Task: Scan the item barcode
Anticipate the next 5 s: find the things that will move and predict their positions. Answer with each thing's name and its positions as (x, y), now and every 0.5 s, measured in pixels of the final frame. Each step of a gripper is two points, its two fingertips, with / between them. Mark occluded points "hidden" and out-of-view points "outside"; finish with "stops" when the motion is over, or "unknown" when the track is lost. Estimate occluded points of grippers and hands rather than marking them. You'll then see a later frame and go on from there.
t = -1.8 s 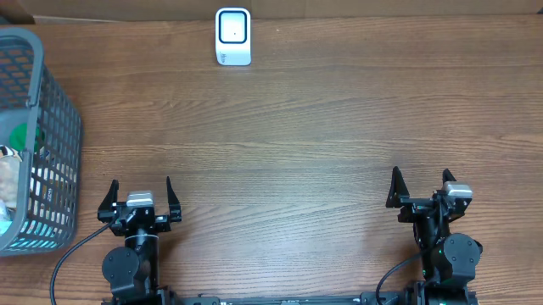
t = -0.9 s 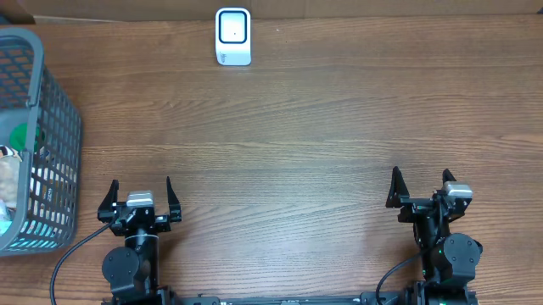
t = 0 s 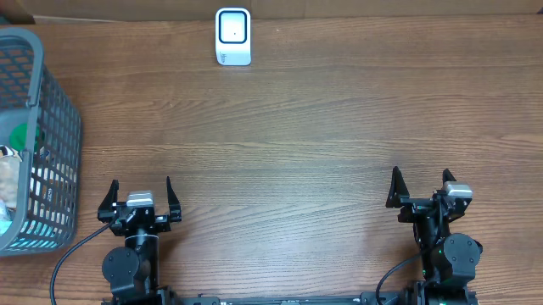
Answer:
robot's left gripper: (118, 181)/(167, 179) (118, 181)/(167, 179) (118, 181)/(167, 179) (114, 183)/(163, 179) (118, 182)/(167, 179) (116, 162)/(168, 164) (106, 121)/(159, 121) (93, 78)/(147, 77) outside/(3, 30) outside outside

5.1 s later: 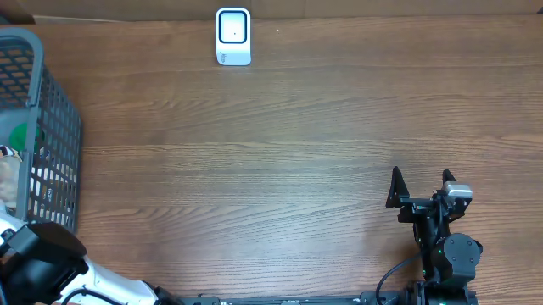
green-lidded jar: (28, 140) (28, 140) (28, 140) (28, 140) (28, 140) (28, 140) (28, 140) (18, 125) (9, 84) (74, 60) (217, 100)
robot's left gripper: outside outside outside outside/(6, 105) outside/(12, 101) (19, 136)/(53, 116) (28, 138)/(52, 124) (1, 118)/(25, 102) outside (56, 42)/(94, 34) (220, 82)/(248, 86)

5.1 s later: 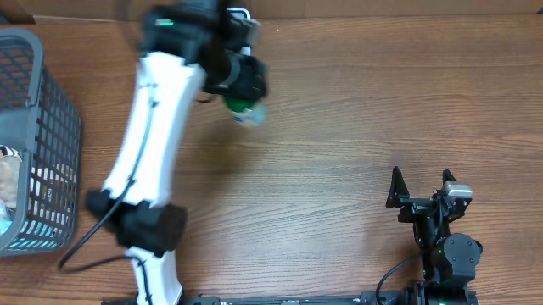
green-lidded jar: (246, 108) (287, 118) (311, 125) stops
robot's left gripper: (244, 90)/(270, 95) (299, 115)/(323, 122) (305, 105)/(329, 112) (300, 112)/(328, 118) (293, 102)/(331, 109) (178, 20)/(234, 16) outside/(5, 43) outside outside/(21, 148) (12, 196)/(39, 159) (21, 199)/(46, 162)

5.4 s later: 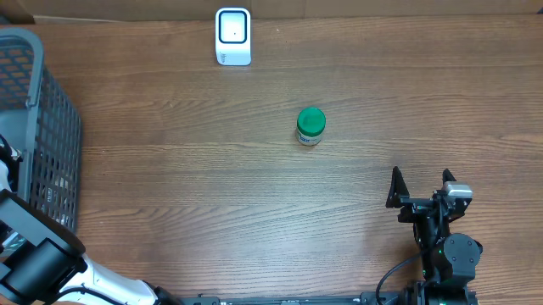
beige and brown snack pouch: (19, 176) (17, 168) (0, 136) (93, 137) (187, 138) (197, 150) (209, 159) (216, 162) stops
robot's left gripper: (31, 205)/(55, 172) (37, 188)/(37, 188) outside (74, 96)/(75, 96) (185, 145)/(185, 145) (197, 169)/(197, 169) (207, 166)/(220, 162) (206, 143)/(234, 137) (127, 80)/(171, 71) outside outside

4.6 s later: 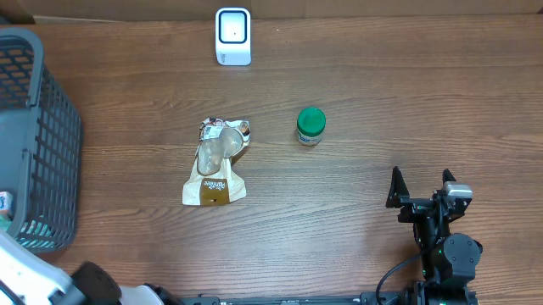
teal packet: (21, 231) (21, 231) (21, 231) (21, 231) hidden (2, 181) (59, 104) (205, 121) (273, 156) (282, 162) (282, 162)
small orange and white pack: (3, 204) (3, 204) hidden hidden hidden (3, 197) hidden (3, 192) stops
robot's left gripper: outside outside/(6, 180) (3, 231)/(22, 202) (11, 234)/(28, 208) (24, 229)/(24, 228) outside (30, 83)/(30, 83) (216, 116)/(216, 116) (268, 156)/(268, 156) (269, 166)/(273, 166) (237, 92)/(264, 93)

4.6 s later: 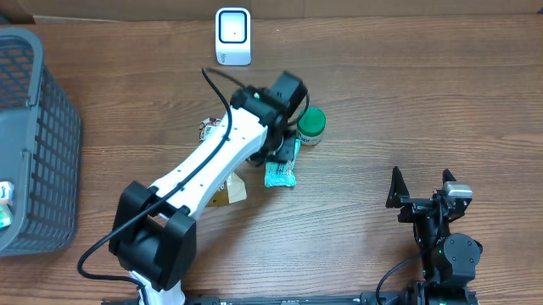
small pale green pack: (3, 216) (3, 216) (3, 216) (3, 216) (3, 216) hidden hidden hidden hidden (123, 87) hidden
small orange and white pack: (3, 192) (3, 192) (3, 192) (3, 192) (3, 192) hidden hidden hidden hidden (14, 176) (14, 176)
grey plastic basket: (34, 141) (34, 141) (34, 141) (34, 141) (34, 141) (34, 141) (34, 141) (34, 141) (38, 141) (45, 141) (45, 141)
robot's left gripper: (268, 156)/(278, 157) (209, 79)/(239, 77) outside/(34, 76) outside outside/(1, 167) outside/(11, 182) outside/(11, 202) outside (11, 136)/(12, 135) (147, 99)/(149, 99) (247, 133)/(248, 134)

